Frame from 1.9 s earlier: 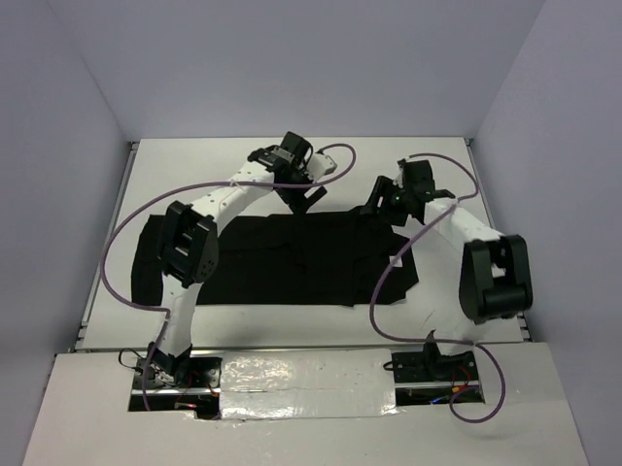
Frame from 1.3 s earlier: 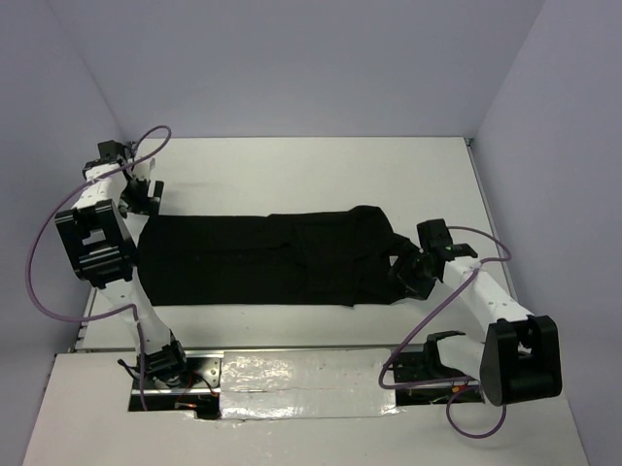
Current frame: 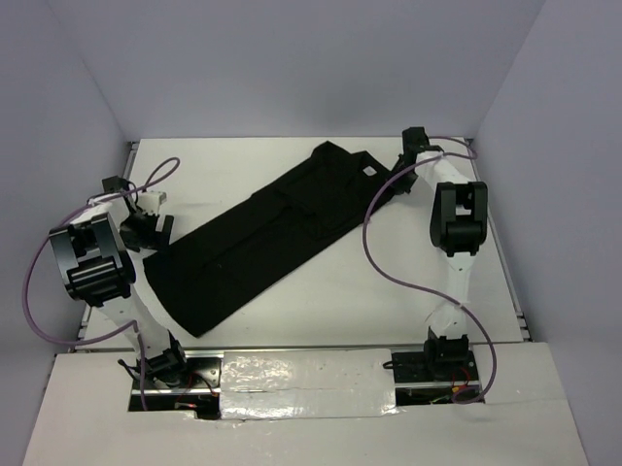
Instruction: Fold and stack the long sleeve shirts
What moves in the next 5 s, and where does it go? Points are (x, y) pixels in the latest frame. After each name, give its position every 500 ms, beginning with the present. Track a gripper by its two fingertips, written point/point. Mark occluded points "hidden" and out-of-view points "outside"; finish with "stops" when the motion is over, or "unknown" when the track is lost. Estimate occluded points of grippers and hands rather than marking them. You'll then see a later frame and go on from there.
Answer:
black long sleeve shirt: (266, 239) (266, 237) (266, 237) (266, 237) (268, 236) (268, 236) (271, 235) (273, 234) stops
robot's left gripper: (140, 250)/(167, 254) (132, 232)/(159, 237) (145, 243)/(167, 247) (153, 251)/(173, 256) (173, 255)/(186, 264) (177, 257)/(190, 266) (172, 255)/(187, 265) (171, 241)/(188, 252) (181, 259)/(195, 269) (192, 262)/(202, 271) (193, 262)/(206, 275)
robot's right gripper: (388, 193)/(390, 194) (393, 185)/(403, 193) (363, 193)/(374, 205) (367, 192)/(367, 192) (374, 176)/(374, 176) (380, 166)/(391, 177) (377, 189)/(385, 196) (379, 164)/(382, 170) (387, 182)/(405, 202) (309, 249)/(325, 261) (309, 254)/(309, 254)

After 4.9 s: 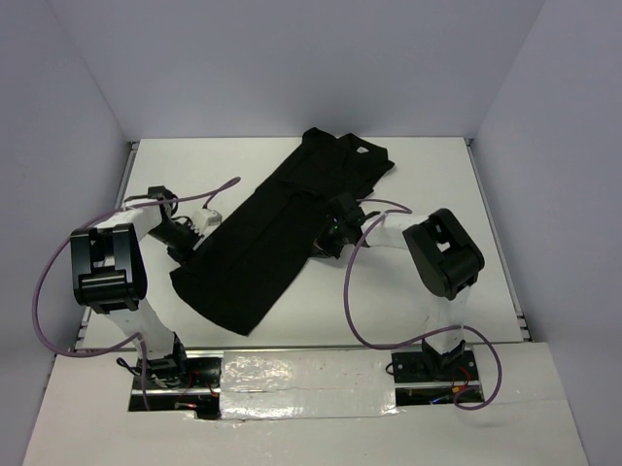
black long sleeve shirt: (276, 233) (287, 235) (302, 242) (302, 243) (305, 242) (323, 239) (332, 241) stops
robot's left gripper: (193, 262)/(205, 275) (201, 246)/(212, 265) (231, 248)/(222, 276) (224, 286)/(202, 308) (235, 289)/(234, 289) (271, 300)/(271, 300) (285, 307)/(283, 310) (276, 311)/(268, 321) (291, 317)/(273, 333) (293, 321)/(291, 322) (288, 324)/(288, 324)
robot's right gripper: (309, 254)/(309, 254) (325, 255)/(325, 255) (336, 250)/(350, 260) (379, 177)/(391, 189) (380, 178)/(380, 178) (370, 155)/(370, 155) (375, 141)/(380, 156) (392, 185)/(409, 200) (379, 291)/(401, 303) (373, 323)/(386, 330) (377, 327)/(377, 327)

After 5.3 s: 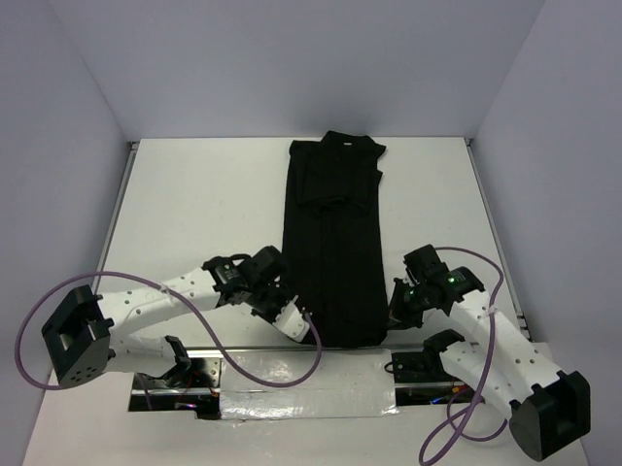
black long sleeve shirt: (334, 243) (335, 250) (333, 226) (333, 216) (333, 215) (333, 214) (333, 214) (333, 214) (333, 214) (333, 214) (332, 219)
robot's left gripper: (287, 316)/(287, 316) (282, 327)/(282, 327) (287, 257)/(287, 257) (291, 225)/(291, 225) (296, 214)/(296, 214) (287, 195)/(294, 202) (266, 177)/(278, 181) (261, 184)/(272, 188) (295, 249)/(288, 270) (292, 263)/(279, 288) (287, 269)/(287, 269)
robot's right gripper: (381, 328)/(381, 328) (385, 333)/(385, 333) (376, 260)/(376, 260) (378, 224)/(378, 224) (378, 220)/(378, 220) (377, 193)/(387, 200) (369, 205)/(370, 205) (337, 225)/(337, 225) (368, 236)/(389, 243) (368, 274)/(386, 285) (372, 277)/(373, 277)

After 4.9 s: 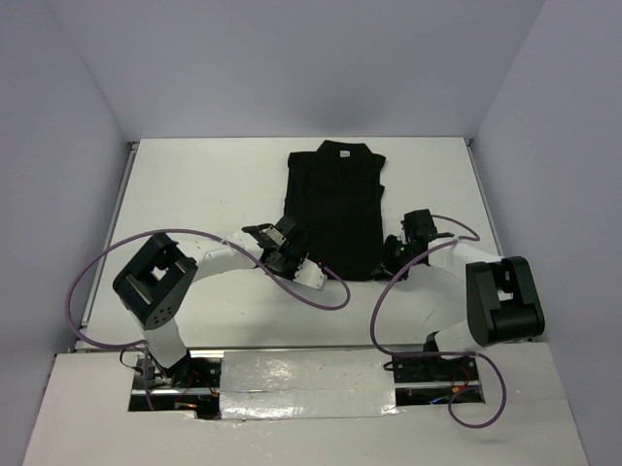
black long sleeve shirt: (333, 214) (329, 234) (324, 254) (322, 252) (322, 246) (322, 242) stops
robot's left gripper: (288, 265)/(285, 272) (285, 273)/(285, 273) (267, 301)/(267, 301) (265, 251)/(265, 251) (278, 211)/(278, 211) (273, 202)/(279, 207) (252, 182)/(264, 188) (287, 212)/(298, 219) (264, 200)/(278, 206) (254, 222)/(270, 228) (268, 267)/(270, 268)
robot's right gripper: (369, 273)/(375, 278) (374, 280)/(374, 280) (370, 316)/(370, 316) (366, 267)/(366, 267) (367, 226)/(367, 226) (364, 215)/(370, 219) (379, 187)/(385, 190) (351, 214)/(351, 214) (358, 209)/(358, 209) (362, 189)/(373, 194) (365, 214)/(370, 217)

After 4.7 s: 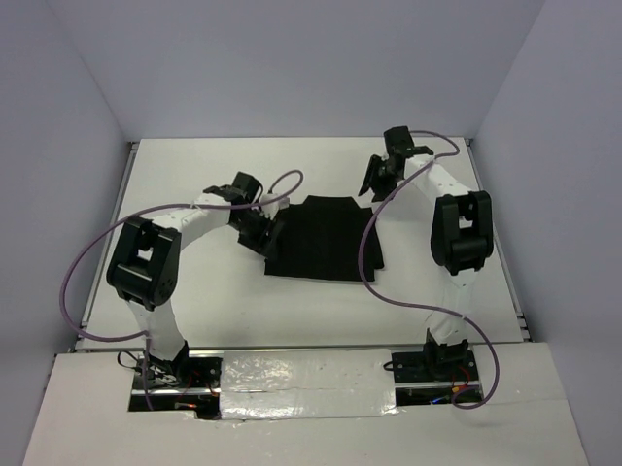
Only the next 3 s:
robot's left gripper: (261, 252)/(276, 260) (269, 269)/(269, 269) (265, 271)/(273, 276) (261, 215)/(275, 223) (264, 217)/(280, 221) (272, 220)/(272, 221) (263, 215)/(280, 219)
robot's right gripper: (360, 195)/(372, 200) (369, 215)/(369, 215) (363, 207)/(370, 213) (374, 209)/(388, 216) (379, 242)/(394, 250) (382, 239)/(398, 246) (389, 239)/(410, 247)

